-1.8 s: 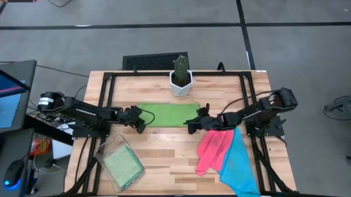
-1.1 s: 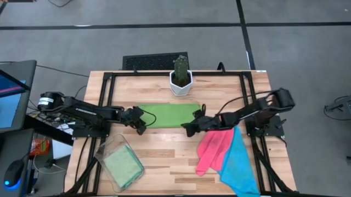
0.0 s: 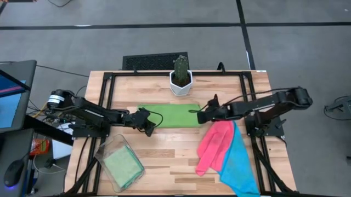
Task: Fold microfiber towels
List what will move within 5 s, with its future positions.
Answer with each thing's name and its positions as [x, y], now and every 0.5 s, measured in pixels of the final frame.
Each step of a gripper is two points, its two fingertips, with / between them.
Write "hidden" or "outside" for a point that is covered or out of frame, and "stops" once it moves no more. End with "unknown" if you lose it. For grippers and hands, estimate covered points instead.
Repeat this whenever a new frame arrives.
robot's left gripper: [155, 125]/[155, 125] [160, 124]/[160, 124] [169, 122]/[169, 122] [179, 128]/[179, 128] [178, 131]/[178, 131] [177, 127]/[177, 127] [177, 126]/[177, 126] [176, 128]/[176, 128] [176, 129]/[176, 129] [177, 130]/[177, 130] [174, 133]/[174, 133]
robot's right gripper: [203, 116]/[204, 116] [200, 125]/[205, 124] [199, 125]/[205, 124] [201, 127]/[204, 127] [201, 128]/[201, 128] [203, 127]/[203, 127] [202, 127]/[203, 127] [202, 128]/[202, 128] [188, 125]/[189, 124] [179, 129]/[180, 129] [176, 129]/[177, 129]

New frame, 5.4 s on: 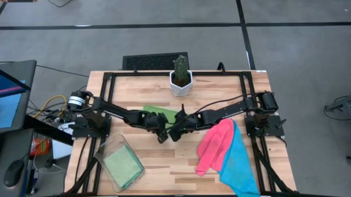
robot's left gripper: [165, 130]/[165, 130] [160, 128]/[160, 128] [153, 129]/[153, 129] [150, 131]/[150, 131] [150, 131]/[150, 131] [164, 130]/[164, 130] [162, 129]/[162, 129] [159, 132]/[159, 132] stops
robot's right gripper: [174, 129]/[175, 129] [172, 130]/[173, 130] [171, 130]/[171, 130] [169, 132]/[171, 130] [170, 133]/[173, 129] [195, 121]/[200, 117] [183, 123]/[188, 119] [172, 113]/[175, 110] [189, 124]/[192, 119] [189, 126]/[192, 121] [180, 122]/[183, 118]

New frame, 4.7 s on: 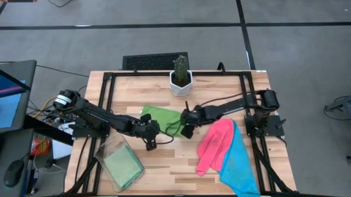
robot's left gripper: [159, 133]/[159, 133] [160, 133]/[160, 133] [160, 133]/[160, 133] [155, 134]/[155, 134] [151, 134]/[151, 134] [153, 127]/[153, 127] [154, 125]/[154, 125] [156, 125]/[156, 125] [159, 125]/[159, 125] [169, 129]/[169, 129] [167, 131]/[167, 131]
robot's right gripper: [186, 125]/[189, 120] [175, 115]/[178, 111] [165, 107]/[168, 104] [171, 118]/[173, 114] [170, 126]/[172, 120] [171, 127]/[172, 122] [170, 125]/[170, 125] [168, 131]/[169, 129] [167, 137]/[168, 131] [175, 136]/[176, 131] [176, 139]/[178, 134]

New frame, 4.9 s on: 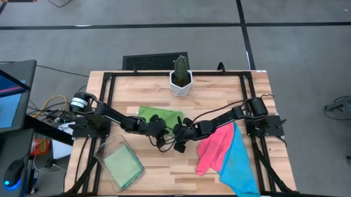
robot's left gripper: [169, 132]/[169, 132] [167, 129]/[167, 129] [169, 124]/[169, 124] [169, 131]/[169, 131] [171, 134]/[171, 134] [168, 130]/[168, 130] [169, 134]/[169, 134] [169, 129]/[169, 129] [171, 126]/[171, 126] [168, 117]/[168, 117] [170, 131]/[170, 131]
robot's right gripper: [175, 138]/[177, 134] [174, 135]/[175, 130] [173, 135]/[175, 131] [173, 127]/[175, 123] [176, 135]/[178, 131] [181, 135]/[183, 132] [177, 135]/[179, 131] [180, 141]/[182, 137] stops

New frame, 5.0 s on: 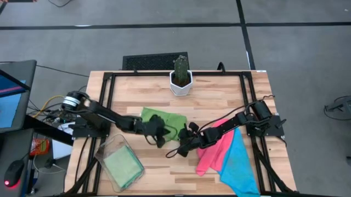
green microfiber towel: [162, 124] [162, 124] [162, 124] [162, 125] [162, 125] [162, 125] [162, 125] [163, 126] [163, 126] [165, 128] [170, 130]
robot's left gripper: [170, 131]/[170, 131] [167, 135]/[167, 135] [167, 136]/[167, 136] [168, 133]/[168, 133] [143, 126]/[143, 126] [136, 125]/[139, 128] [136, 126]/[139, 130] [143, 131]/[143, 132] [146, 132]/[146, 133] [151, 134]/[152, 134] [162, 138]/[162, 138]
robot's right gripper: [180, 142]/[182, 138] [180, 141]/[182, 138] [178, 134]/[180, 129] [181, 130]/[183, 126] [176, 135]/[178, 132] [177, 139]/[178, 135] [176, 139]/[178, 135] [173, 134]/[174, 131] [170, 136]/[170, 135] [169, 137]/[169, 137] [177, 135]/[177, 135]

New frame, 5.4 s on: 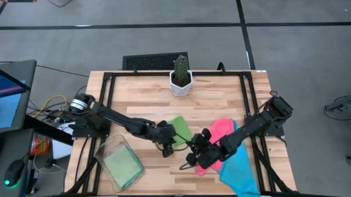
robot's left gripper: [175, 142]/[176, 142] [186, 135]/[186, 135] [188, 136]/[188, 136] [191, 139]/[191, 140] [190, 139]/[191, 142] [173, 135]/[172, 141] [171, 144]/[169, 150] [171, 143]/[169, 148] [174, 142]/[172, 147] [174, 141]/[173, 144] [174, 148]/[173, 148]
robot's right gripper: [186, 143]/[186, 142] [193, 149]/[193, 148] [195, 150]/[196, 149] stops

